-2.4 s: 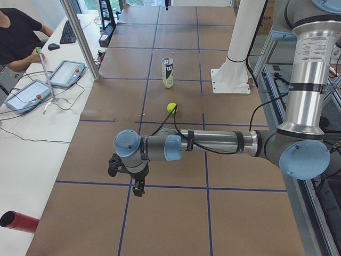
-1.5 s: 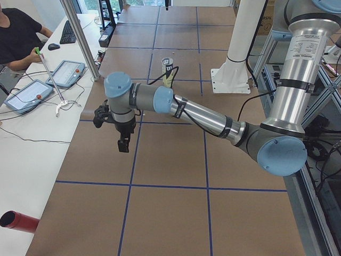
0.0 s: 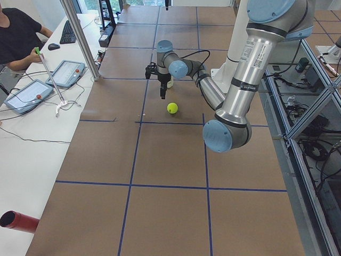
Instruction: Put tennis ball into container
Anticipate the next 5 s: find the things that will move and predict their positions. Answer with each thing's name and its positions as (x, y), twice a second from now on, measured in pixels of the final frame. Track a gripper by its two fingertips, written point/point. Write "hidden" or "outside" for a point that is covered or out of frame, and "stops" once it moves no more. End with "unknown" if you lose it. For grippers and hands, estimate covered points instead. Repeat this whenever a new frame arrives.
yellow tennis ball: (172, 108) (172, 108) (172, 108) (172, 108) (172, 108) (172, 108) (172, 107) (169, 92) (166, 77) (167, 67) (168, 58)
robot's left gripper: (163, 99)/(165, 89) (167, 104)/(169, 94) (167, 111)/(168, 102) (168, 112)/(168, 102) (172, 112)/(172, 102) (173, 113)/(173, 104) (173, 112)/(173, 104) (170, 103)/(171, 96) (165, 83)/(165, 76) (167, 66)/(167, 60) (170, 59)/(169, 53)

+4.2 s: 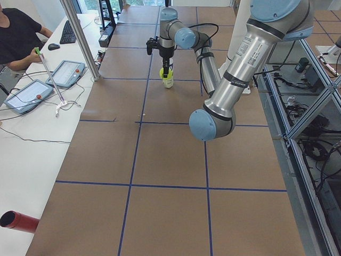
yellow tennis ball: (166, 73) (167, 64) (169, 55) (168, 57) (168, 61) (167, 64) stops
robot's left gripper: (166, 77)/(166, 70) (168, 63)/(167, 56) (170, 59)/(169, 53) (167, 59)/(166, 53) (168, 60)/(167, 54) (168, 60)/(167, 51) (165, 63)/(166, 53) (143, 82)/(148, 72) (122, 121)/(130, 109) (127, 171)/(137, 156) (137, 187)/(144, 169)

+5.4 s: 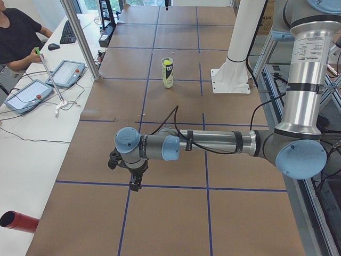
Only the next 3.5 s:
robot's left gripper: (141, 187)/(147, 169) (146, 189)/(152, 171) (148, 191)/(153, 172) (147, 192)/(152, 172) stops

